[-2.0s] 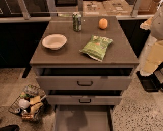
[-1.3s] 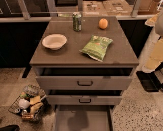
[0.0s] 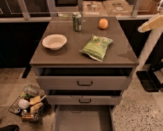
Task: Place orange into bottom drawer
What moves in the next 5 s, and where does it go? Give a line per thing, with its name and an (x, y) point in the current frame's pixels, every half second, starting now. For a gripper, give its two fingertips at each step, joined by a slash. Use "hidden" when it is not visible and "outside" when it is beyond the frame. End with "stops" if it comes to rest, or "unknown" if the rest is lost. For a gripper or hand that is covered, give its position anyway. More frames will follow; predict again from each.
robot gripper: (140, 30)/(162, 2) (133, 28)/(158, 1) (131, 28)/(157, 1) (128, 25)/(155, 1) (117, 18)/(145, 0) (111, 16)/(136, 0) (104, 16)/(127, 2) (100, 19)/(121, 6) (97, 23)/(116, 11) (95, 24)/(114, 13) (93, 26)/(113, 16)

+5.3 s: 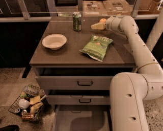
orange: (103, 24) (102, 24) (101, 24) (100, 24) (100, 24) (103, 17) (111, 5) (109, 17) (108, 30) (107, 38) (105, 42)
robot gripper: (92, 27)/(112, 17) (94, 26)/(105, 19) (96, 25)/(102, 20) (95, 25)/(102, 20) (95, 25)/(102, 20) (98, 19)/(105, 13) (104, 8)/(113, 1) (102, 21)/(112, 13) (101, 34)/(111, 24) (100, 42)/(110, 32) (98, 47)/(108, 37)

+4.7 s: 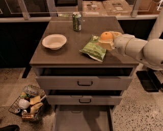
orange: (107, 38) (105, 49) (104, 67) (109, 84) (110, 89) (108, 94) (105, 107) (101, 111) (99, 113) (97, 113) (96, 114)
robot gripper: (99, 42)/(110, 32) (98, 54)/(107, 43) (97, 72)/(105, 60) (102, 90)/(108, 76) (104, 95)/(109, 82) (102, 100)/(107, 87) (100, 112)/(104, 101) (96, 116)/(100, 105) (94, 118)/(98, 107) (93, 118)/(97, 108) (93, 118)/(96, 110)

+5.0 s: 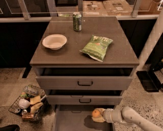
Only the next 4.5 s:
orange: (96, 114) (93, 116) (90, 118) (83, 121) (77, 122) (75, 122) (75, 124) (74, 124) (74, 124) (72, 126)
robot gripper: (93, 118)/(96, 110) (90, 120)/(93, 111) (87, 122)/(90, 113) (80, 125)/(83, 116) (74, 127)/(77, 117) (73, 127)/(75, 118) (72, 128)/(75, 119) (72, 128)/(75, 119) (72, 128)/(74, 119) (73, 130)/(74, 118)

